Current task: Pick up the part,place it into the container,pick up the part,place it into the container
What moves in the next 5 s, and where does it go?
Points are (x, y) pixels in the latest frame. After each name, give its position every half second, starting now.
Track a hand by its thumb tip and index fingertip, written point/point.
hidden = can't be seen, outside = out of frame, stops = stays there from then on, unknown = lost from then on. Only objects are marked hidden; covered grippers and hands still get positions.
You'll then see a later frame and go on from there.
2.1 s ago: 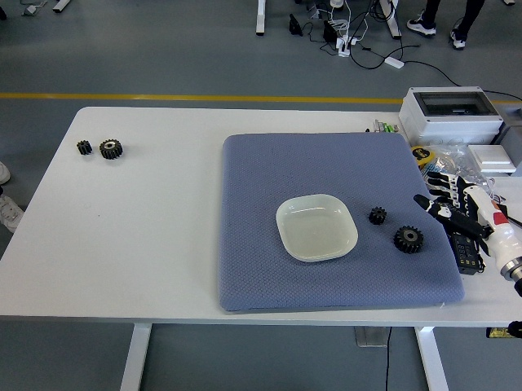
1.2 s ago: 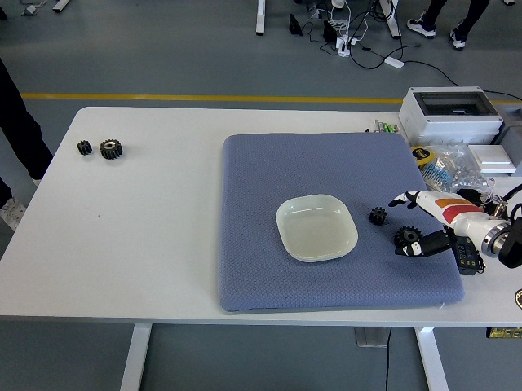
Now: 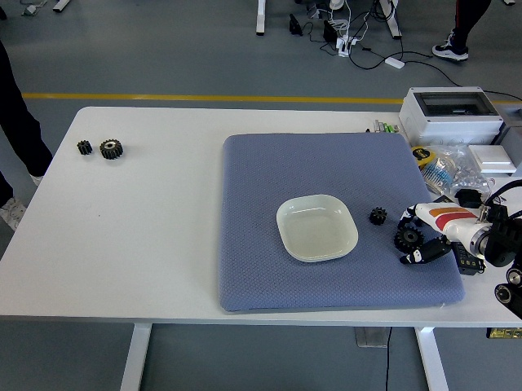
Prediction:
large black gear: (409, 239) (409, 239) (409, 239) (406, 238) (399, 237) (392, 239) stops
white and black robot hand: (401, 260)/(400, 226) (399, 257)/(399, 229) (397, 251)/(400, 231) (396, 245)/(398, 228) (394, 235)/(397, 220) (395, 223)/(400, 211) (394, 245)/(395, 210) (384, 253)/(387, 212) (384, 254)/(388, 221) (388, 250)/(395, 222) (386, 251)/(394, 224)

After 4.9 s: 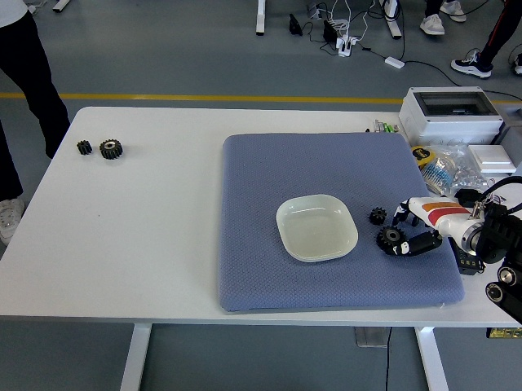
large black gear: (391, 239) (391, 239) (389, 239) (387, 238) (387, 226) (362, 218) (321, 219) (304, 225) (307, 232) stops
white and black robot hand: (387, 251)/(394, 224) (386, 253)/(394, 226) (384, 253)/(391, 227) (382, 250)/(389, 224) (380, 239)/(390, 214) (357, 234)/(365, 207) (317, 235)/(323, 207) (301, 240)/(302, 205) (306, 248)/(295, 194) (326, 233)/(315, 176) (359, 209)/(360, 163)

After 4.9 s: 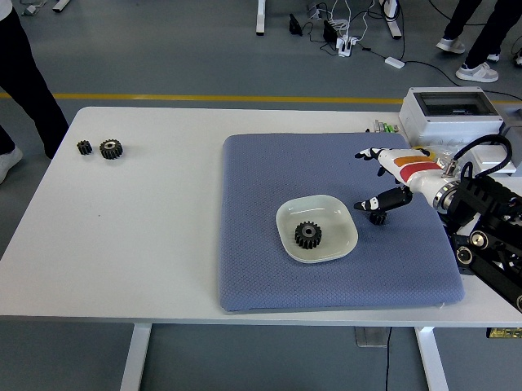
small black gear: (378, 216) (378, 216) (378, 216) (378, 216) (378, 216) (378, 217) (378, 219) (379, 220) (377, 215) (365, 207) (329, 212)
white and black robot hand: (356, 206)/(356, 156) (374, 222)/(378, 188) (371, 226)/(376, 197) (372, 226)/(376, 203) (374, 226)/(378, 208) (373, 225)/(378, 209) (371, 225)/(376, 211) (373, 227)/(377, 211) (371, 224)/(375, 207) (359, 217)/(362, 199) (325, 224)/(324, 204)

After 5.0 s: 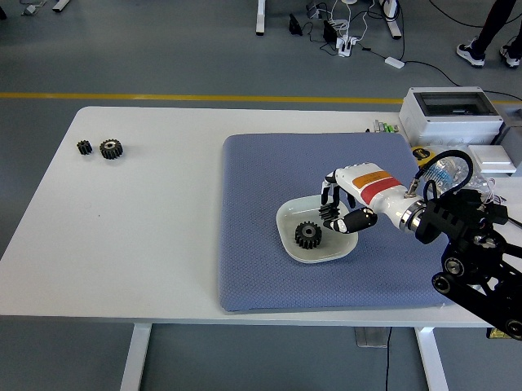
small black gear: (329, 212) (327, 229) (332, 234) stops
white and black robot hand: (325, 224)/(324, 204) (324, 239)/(321, 219) (325, 243)/(329, 224) (321, 239)/(321, 220) (331, 197)/(333, 175) (356, 173)/(359, 160) (438, 150)/(414, 151) (463, 165)/(438, 167) (479, 171)/(455, 171) (481, 170)/(461, 169) (475, 169)/(458, 168)

